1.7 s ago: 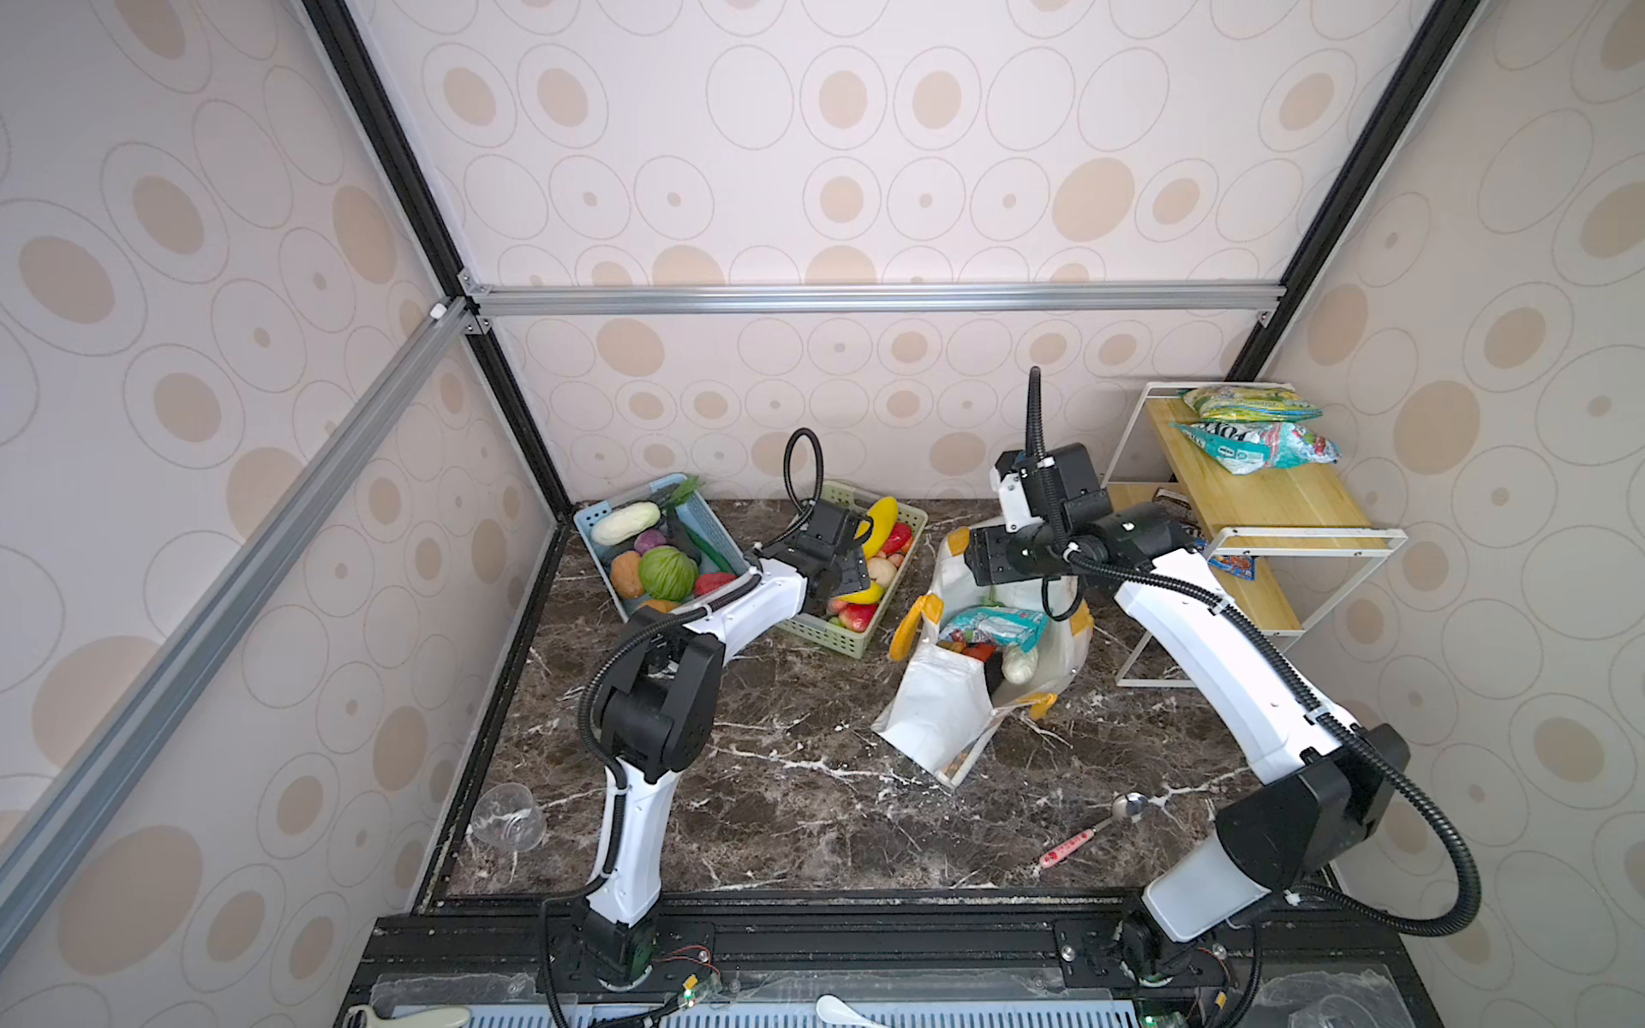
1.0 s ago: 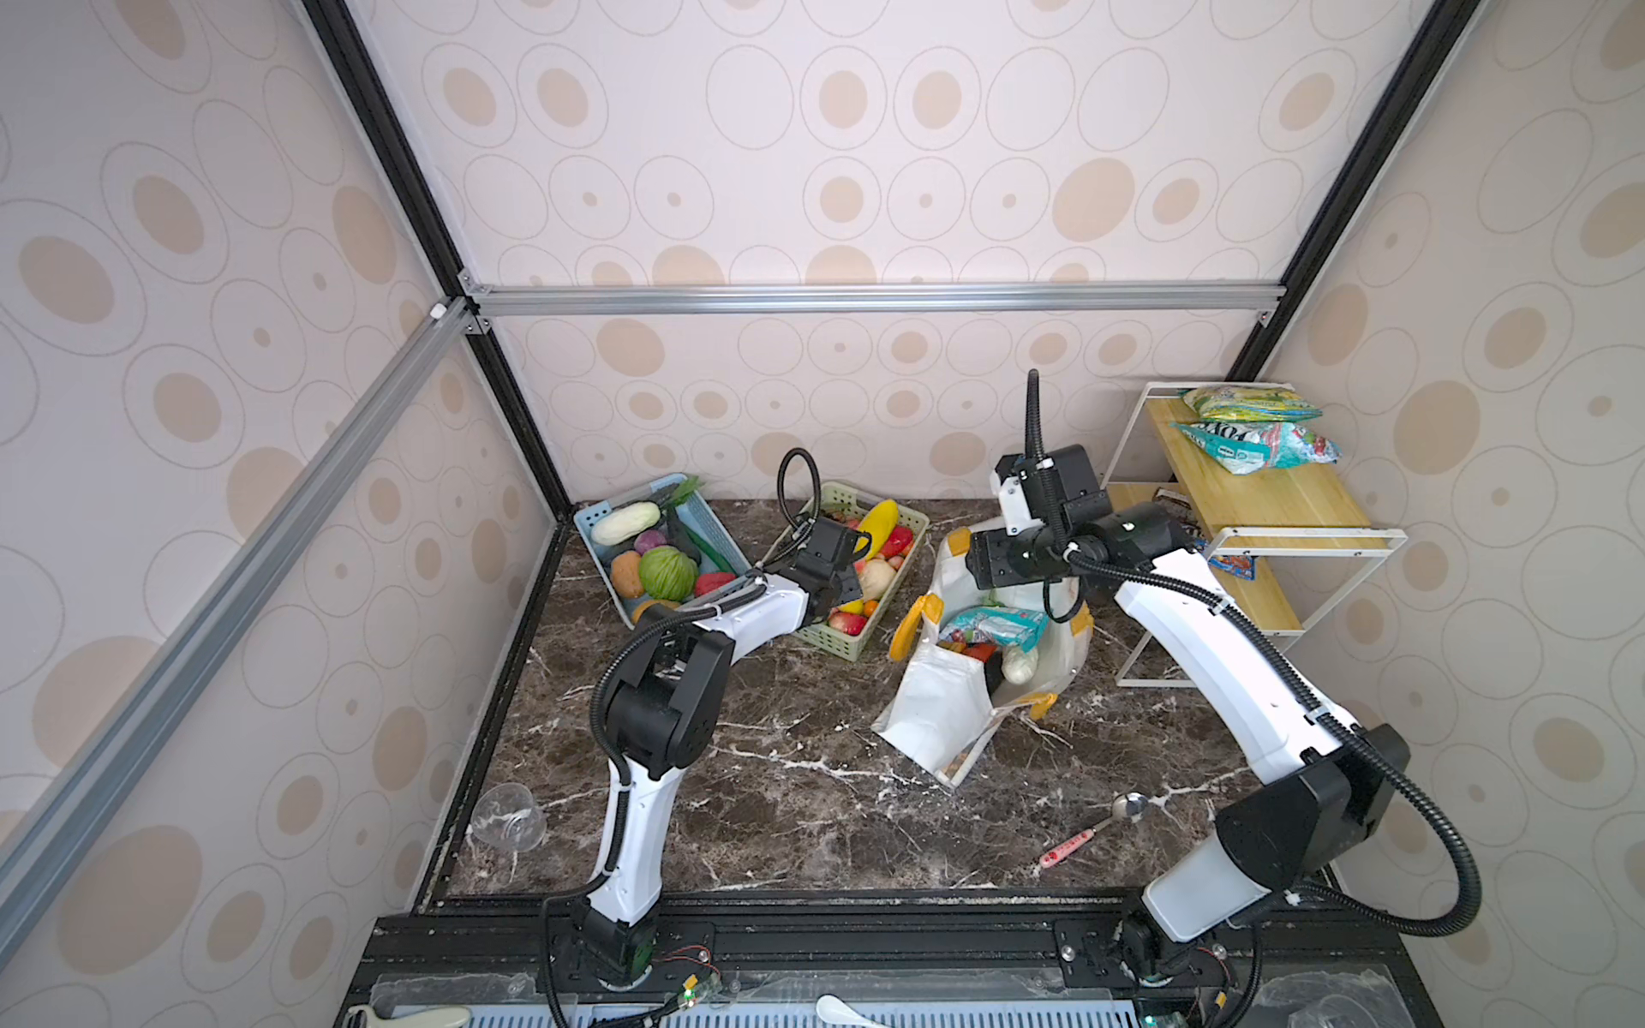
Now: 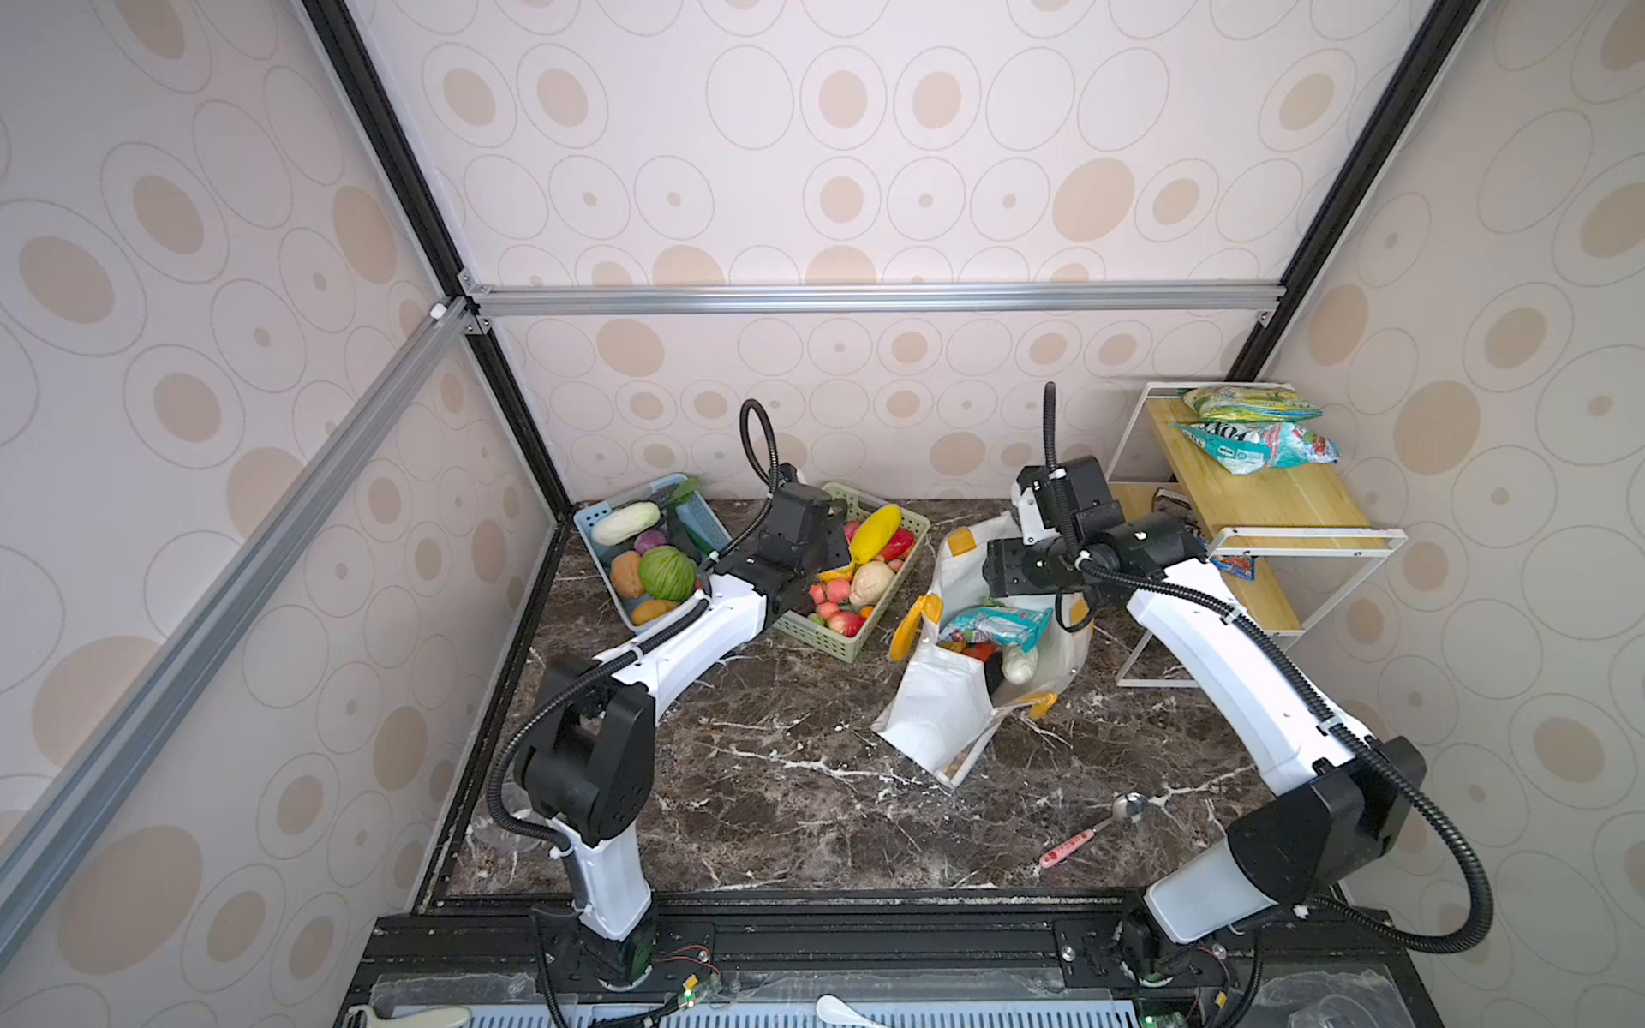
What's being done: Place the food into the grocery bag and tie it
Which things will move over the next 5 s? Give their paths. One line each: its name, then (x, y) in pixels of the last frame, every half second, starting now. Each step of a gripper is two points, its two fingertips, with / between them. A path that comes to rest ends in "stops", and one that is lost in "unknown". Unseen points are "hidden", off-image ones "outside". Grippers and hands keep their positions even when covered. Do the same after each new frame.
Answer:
long yellow fruit: (835, 553) (908, 553) (975, 573) (1010, 604) hidden hidden (987, 601) stops
robot's left gripper: (817, 536)/(842, 528) (889, 532)/(915, 527) (965, 567)/(994, 566) (998, 611)/(1028, 616) (995, 616)/(1031, 624) (985, 602)/(1029, 612) (961, 546)/(1009, 554) (879, 539)/(924, 541) (908, 556)/(950, 563) (936, 586)/(949, 589) (954, 593)/(956, 594)
robot's right gripper: (986, 571)/(1031, 568) (1011, 575)/(1057, 579) (1031, 582)/(1076, 589) (1041, 581)/(1087, 588) (1049, 580)/(1096, 588) (1047, 580)/(1094, 589) (1044, 577)/(1090, 586) (1038, 569)/(1083, 577) (1057, 595)/(1103, 601) (1075, 650)/(1082, 651) (1075, 609)/(1075, 609)

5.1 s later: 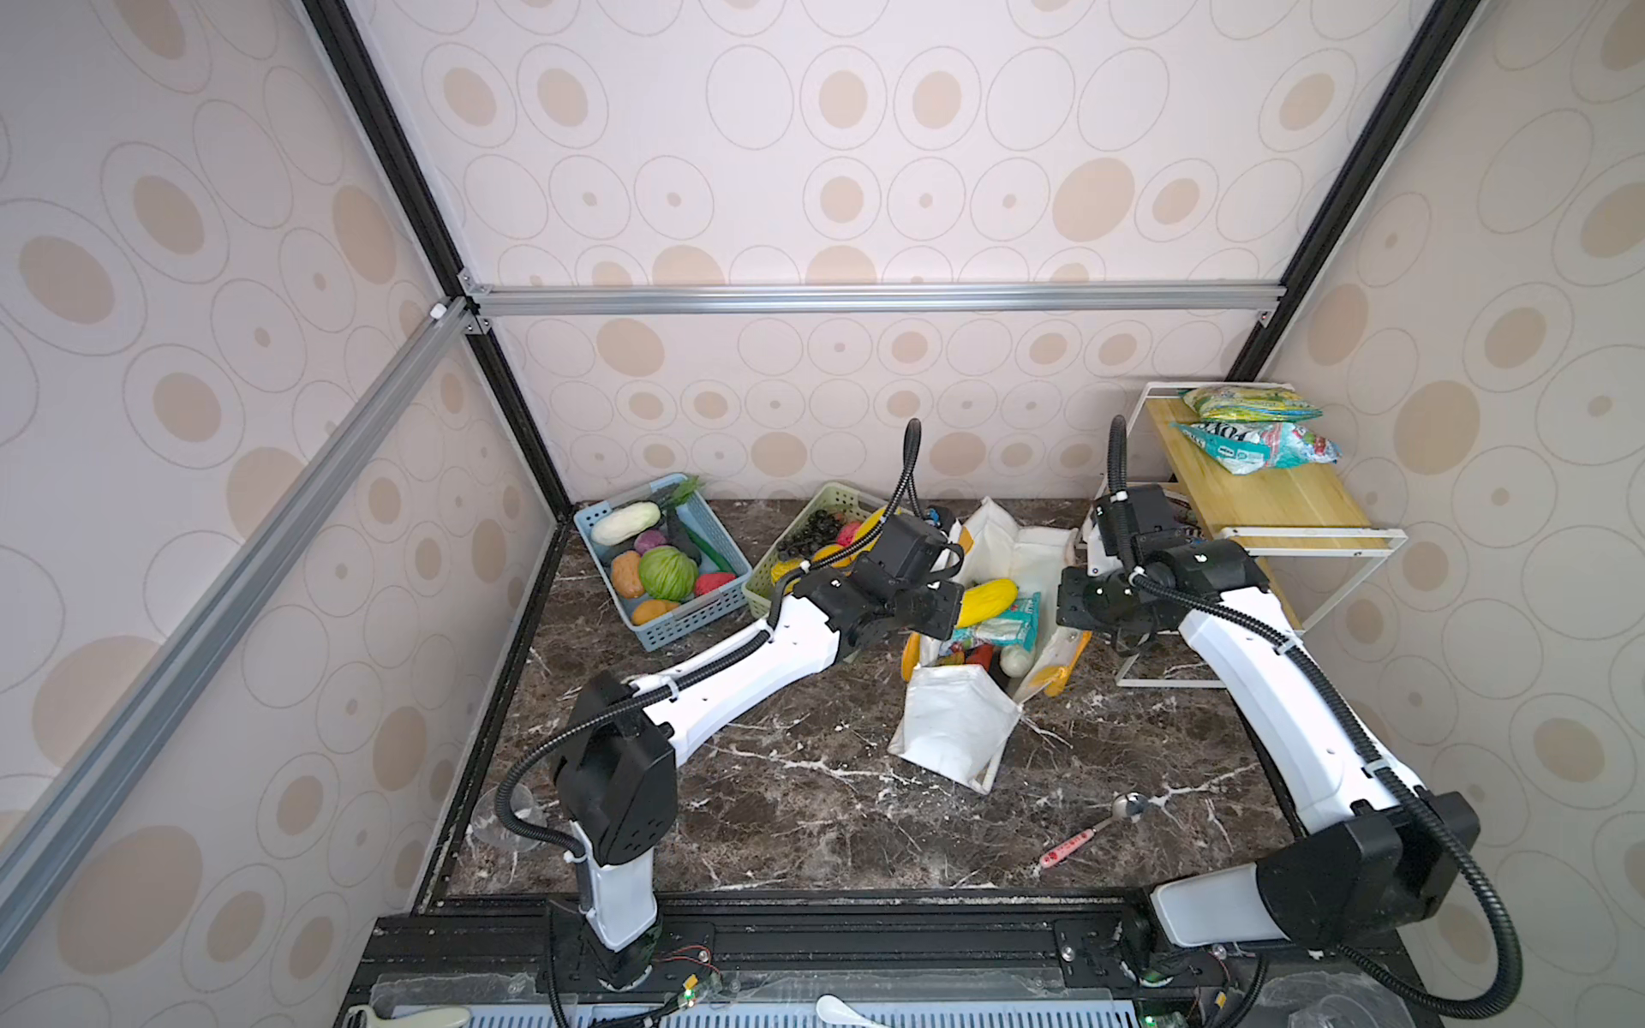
robot's left gripper: (955, 601)/(957, 602) (953, 625)/(958, 626) (916, 563)/(952, 570) (823, 527)/(859, 528) (821, 581)/(855, 582) (823, 590)/(855, 587) (828, 583)/(852, 579) (830, 582)/(851, 579) (827, 576)/(845, 572) (833, 548)/(852, 543) (878, 524)/(899, 520)
robot's right gripper: (1072, 609)/(1072, 609) (1059, 613)/(1068, 614) (1056, 583)/(1092, 586) (1048, 546)/(1089, 549) (1034, 549)/(1074, 551) (1022, 552)/(1063, 553) (1019, 555)/(1059, 555) (1022, 562)/(1063, 562) (1020, 562)/(1061, 562) (1019, 570)/(1060, 570) (1017, 579)/(1058, 581)

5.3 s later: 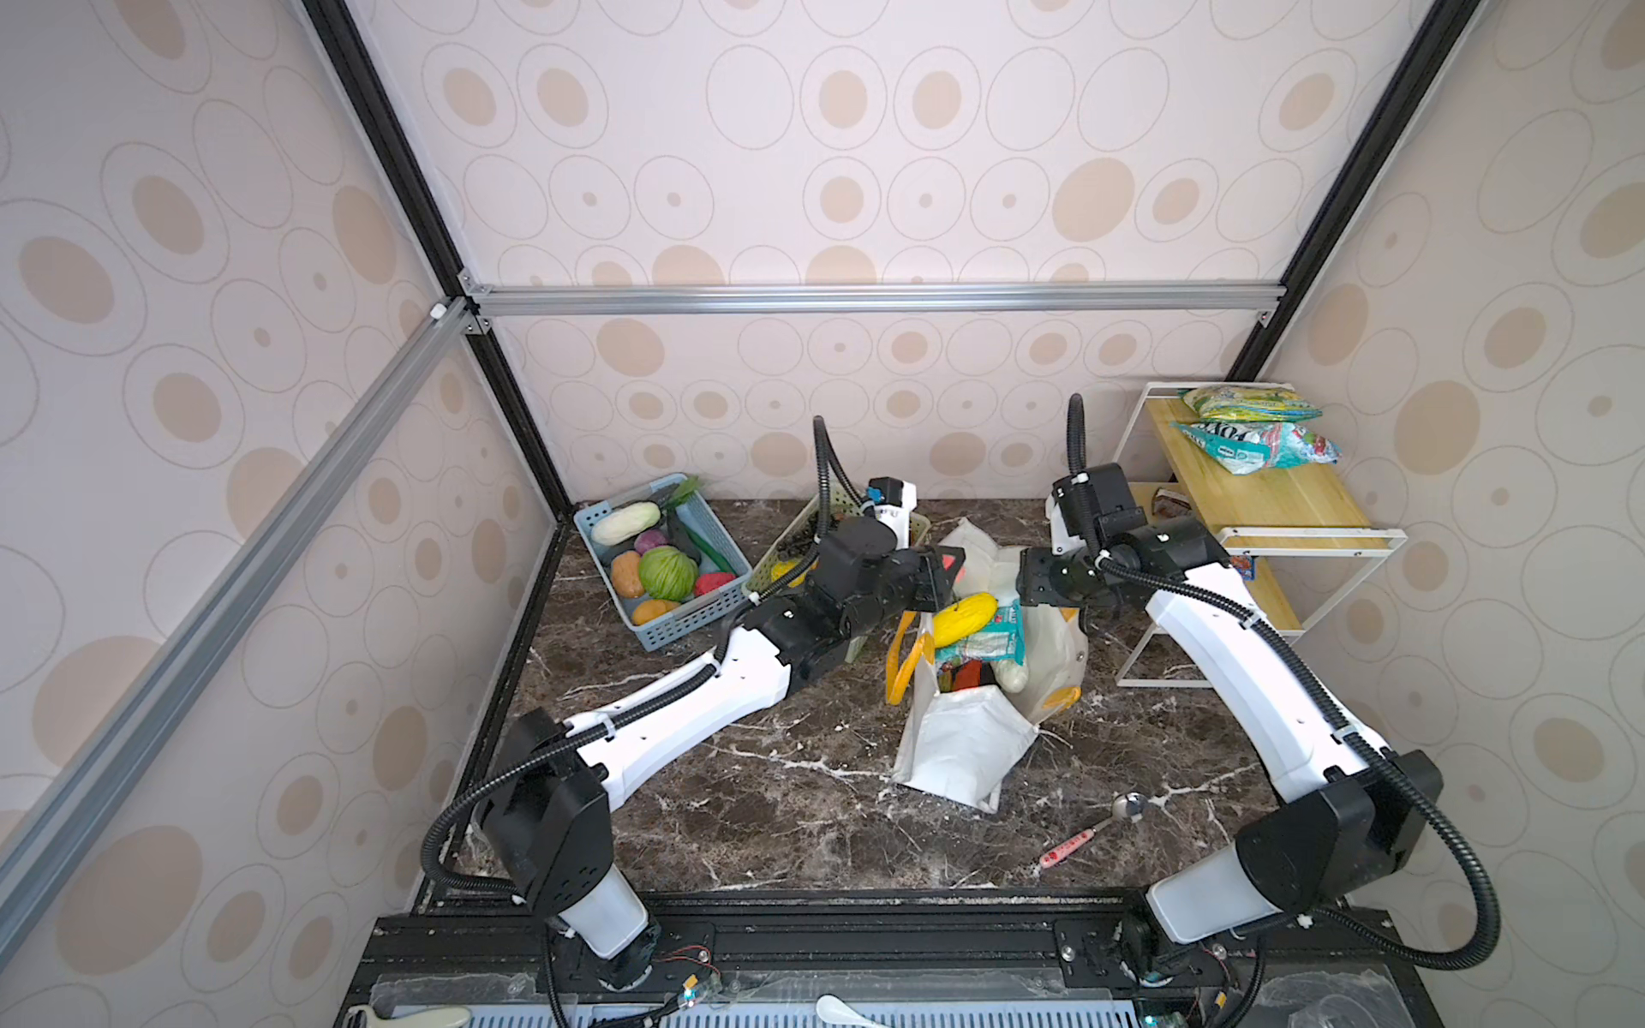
robot's left gripper: (943, 556)/(965, 556) (1003, 614)/(1027, 618) (994, 639)/(1026, 646) (989, 598)/(1032, 607) (883, 528)/(926, 529) (785, 558)/(825, 555) (687, 566)/(728, 557) (632, 578)/(675, 562) (630, 582)/(668, 564) (637, 601)/(670, 589) (641, 588)/(681, 577)
robot's right gripper: (1020, 584)/(1061, 587) (1057, 578)/(1100, 585) (1066, 580)/(1108, 588) (1060, 581)/(1102, 589) (1055, 580)/(1097, 588) (1034, 565)/(1076, 570) (982, 565)/(1024, 564) (963, 569)/(1004, 566) (946, 574)/(987, 570) stops

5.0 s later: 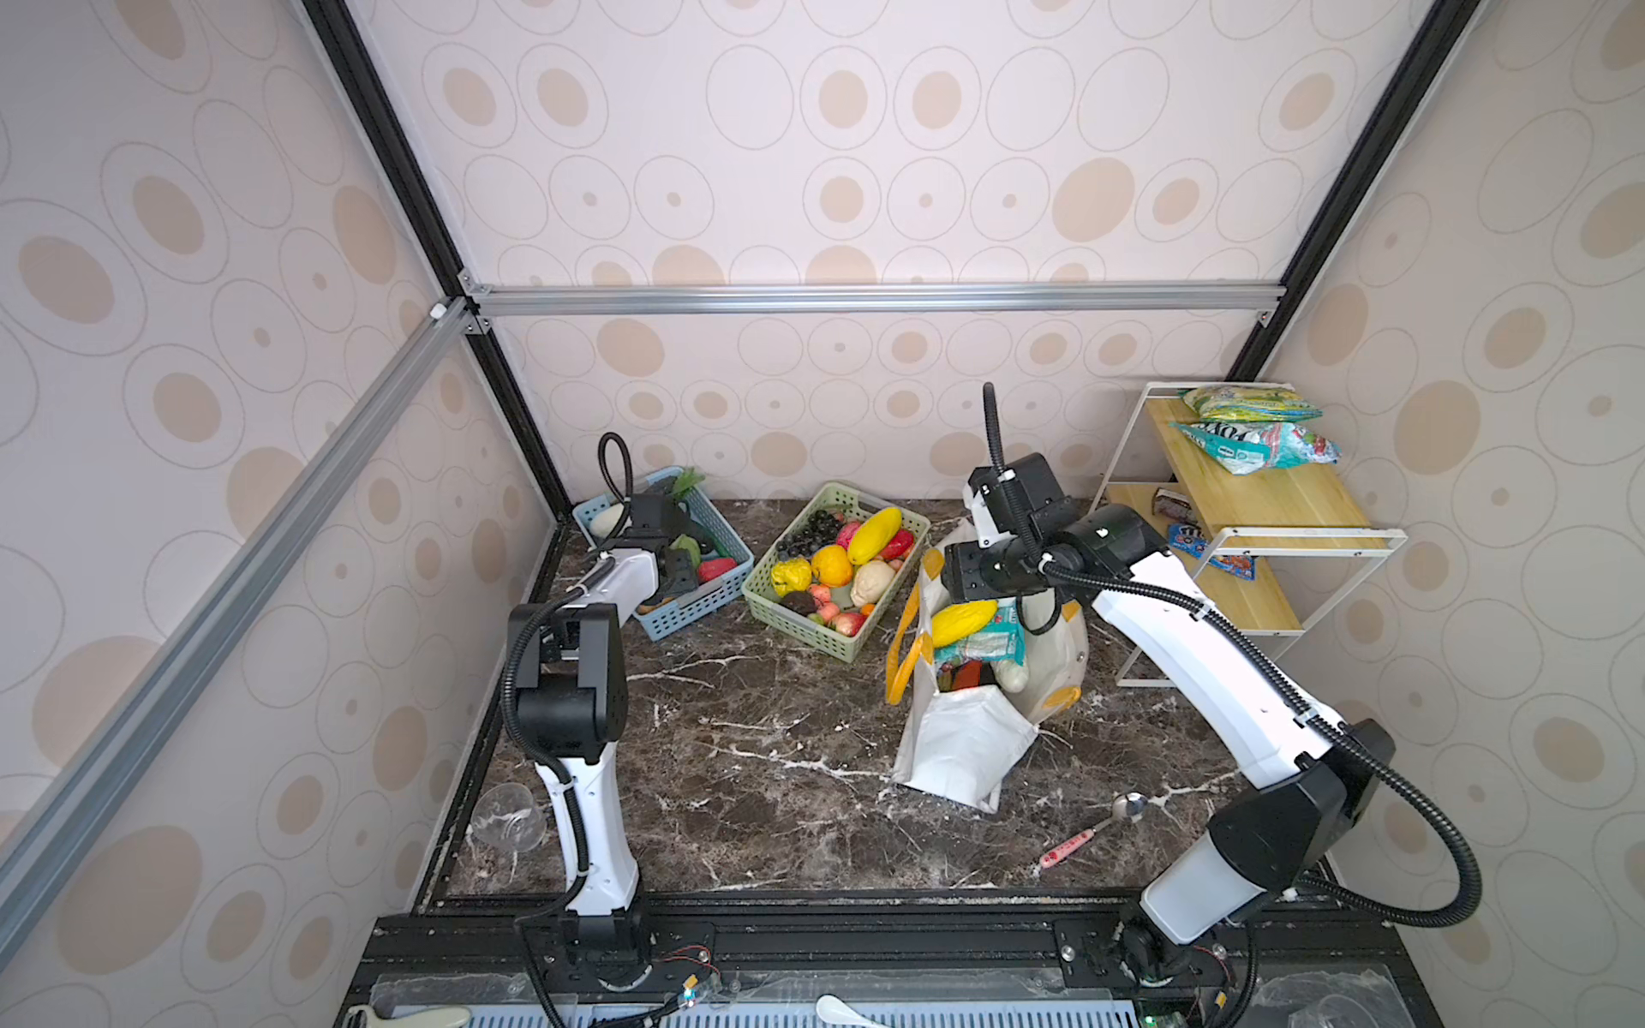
robot's left gripper: (641, 588)/(681, 577) (646, 588)/(686, 580) (643, 607)/(681, 600) (681, 550)/(725, 545) (821, 599)/(857, 600) (880, 657)/(909, 659) (901, 666)/(904, 666) (883, 652)/(884, 652) (861, 636)/(862, 636) (845, 576)/(846, 576) (895, 510)/(895, 510)
robot's right gripper: (944, 577)/(985, 573) (943, 578)/(984, 573) (947, 576)/(990, 571) (1033, 570)/(1079, 572) (1065, 627)/(1103, 631) (1065, 629)/(1091, 631) (1085, 631)/(1120, 637) (1067, 685)/(1097, 702) (1040, 692)/(1051, 703) (1101, 664)/(1105, 667) (1043, 531)/(1047, 531)

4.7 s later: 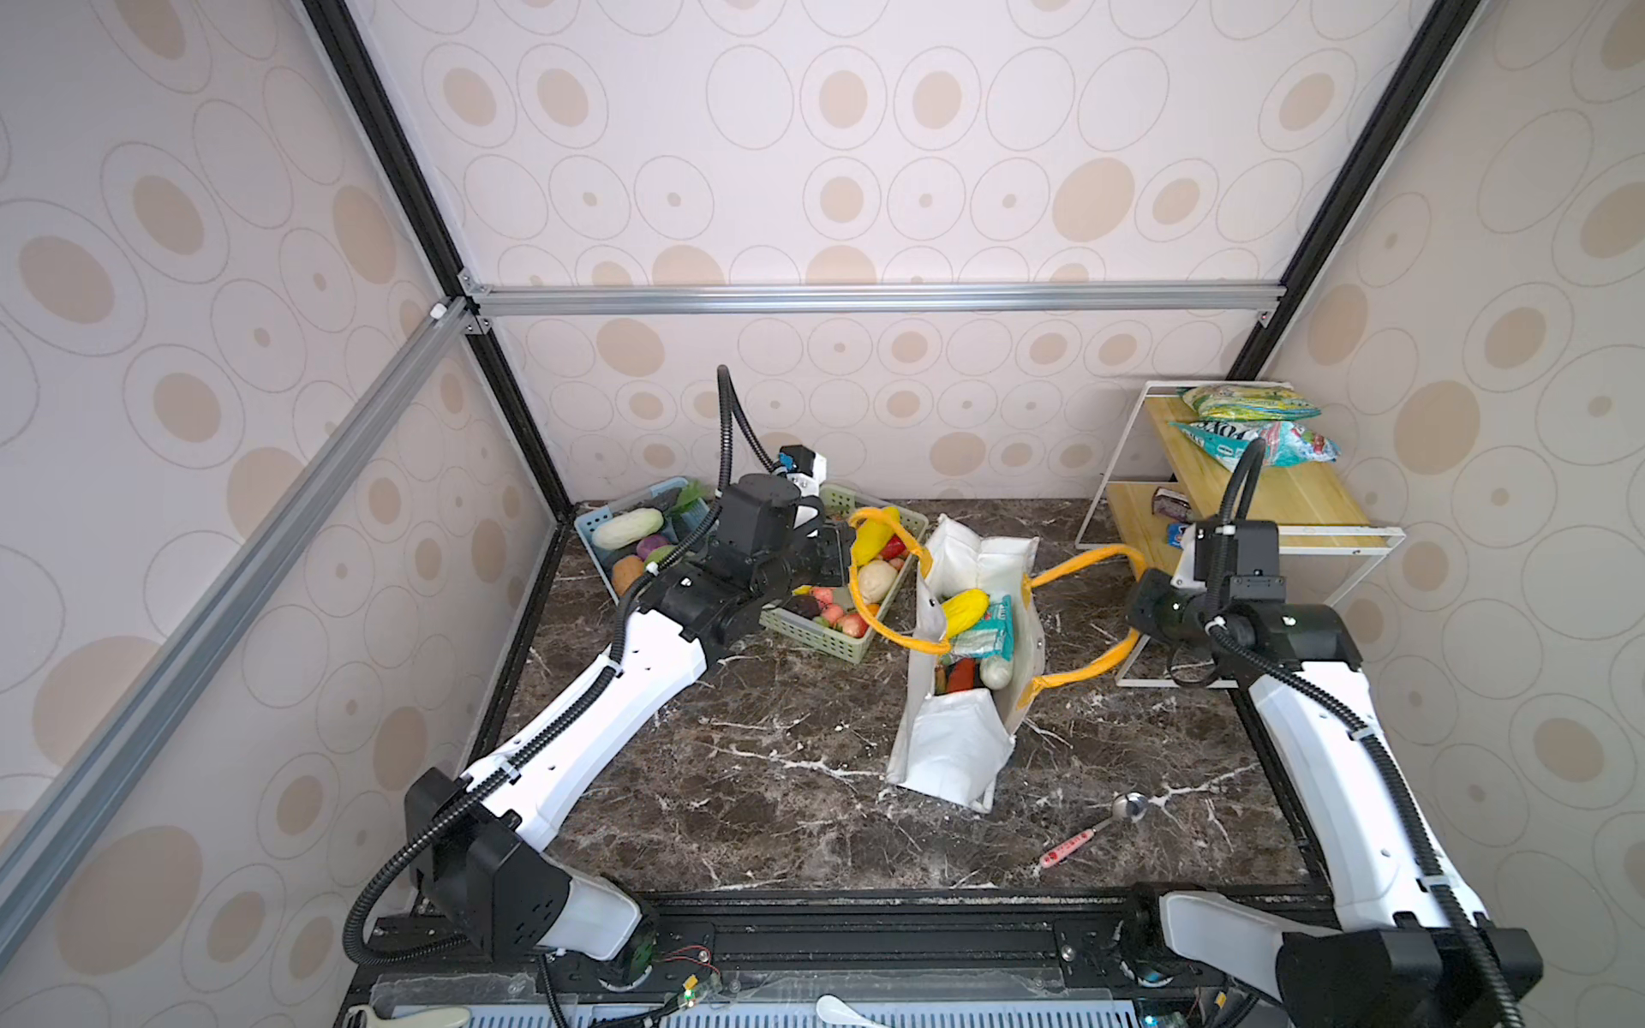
white grocery bag with yellow handles: (972, 660) (963, 670) (955, 679) (948, 686) stops
robot's left gripper: (853, 533)/(853, 533) (910, 513)/(911, 513) (946, 515)/(959, 516) (943, 488)/(986, 493) (900, 493)/(949, 499) (869, 514)/(910, 524) (887, 531)/(921, 543) (908, 513)/(923, 519) stops
robot's right gripper: (1130, 602)/(1134, 604) (983, 548)/(985, 548) (930, 558)/(932, 558) (935, 554)/(937, 554) (932, 549)/(934, 549) (933, 548)/(935, 548) (931, 548)/(933, 548) (933, 547)/(934, 547) (934, 545)/(935, 545) (933, 547)/(935, 547) (996, 547)/(1009, 547)

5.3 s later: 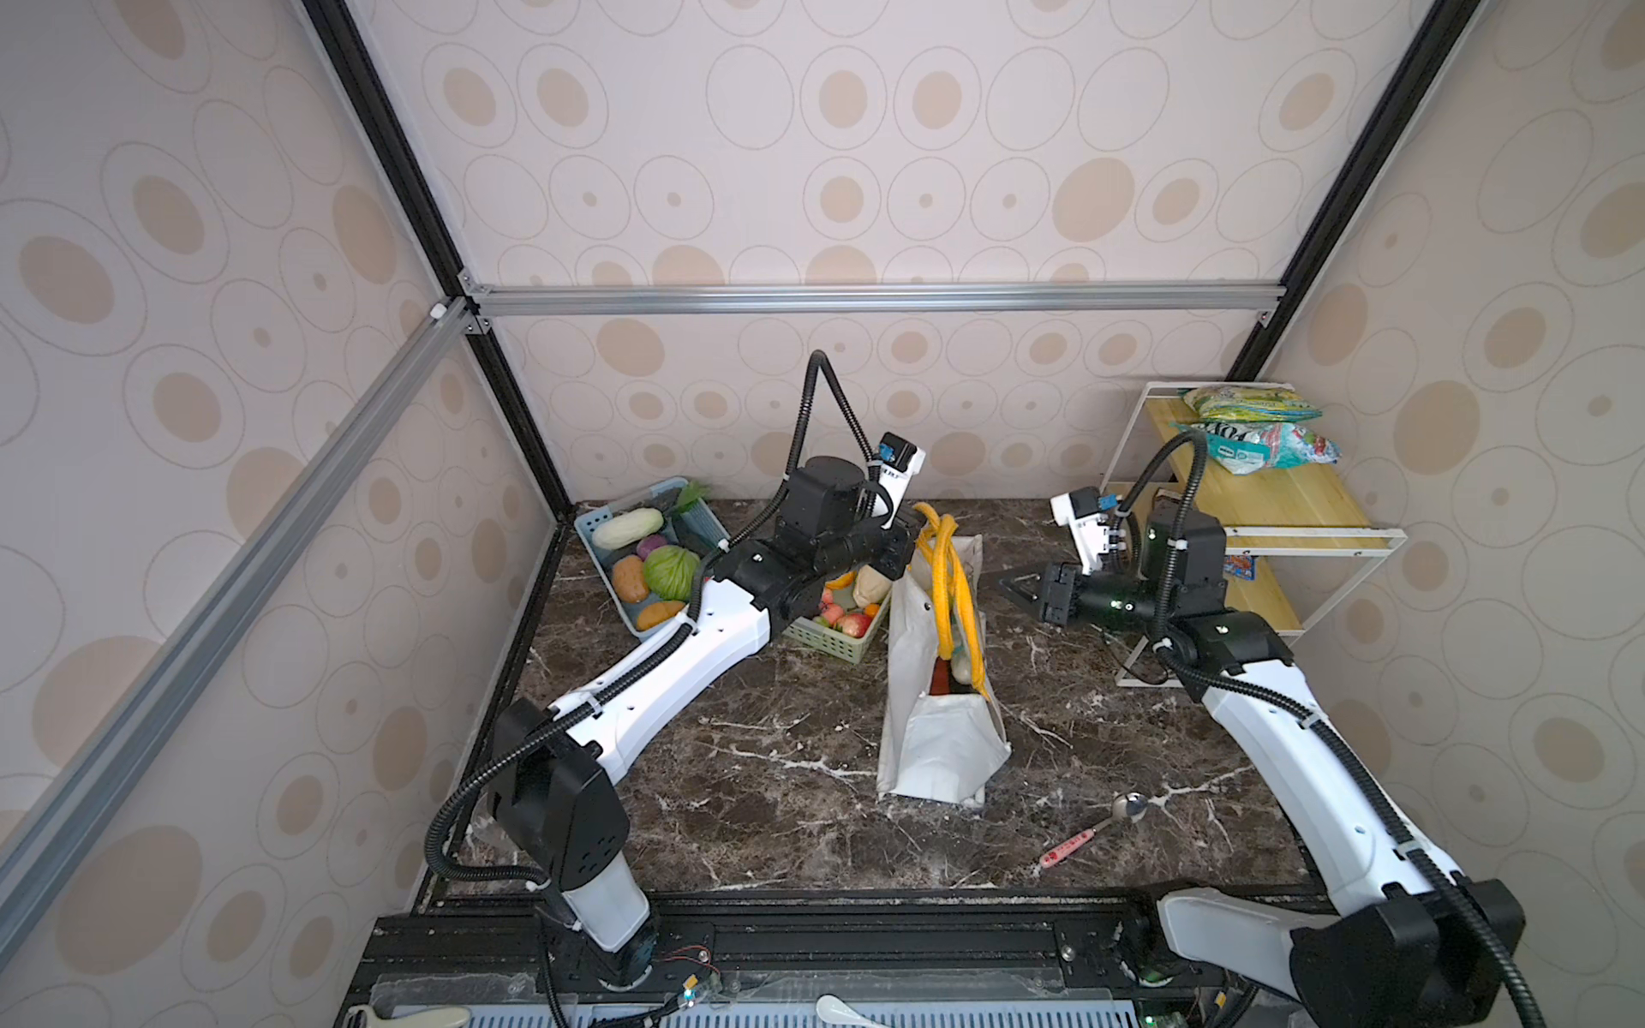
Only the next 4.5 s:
white grocery bag with yellow handles: (941, 673) (941, 673) (927, 678) (912, 684) (910, 684) (903, 685) (897, 686) (897, 685) (905, 673) (922, 675)
robot's left gripper: (923, 515)/(925, 516) (933, 515)/(935, 516) (938, 515)/(940, 516) (939, 516)/(941, 517) (943, 515)/(944, 516) (943, 515)/(945, 516) (928, 519)/(930, 520) (912, 529)/(914, 530) (875, 551)/(877, 551) (829, 579)/(831, 579)
robot's right gripper: (991, 579)/(1001, 578) (955, 625)/(959, 619) (953, 649)/(951, 632) (933, 660)/(929, 638) (921, 660)/(914, 634) (913, 660)/(905, 632) (878, 632)/(876, 605) (875, 613)/(876, 611) (943, 610)/(944, 610) (986, 627)/(987, 627)

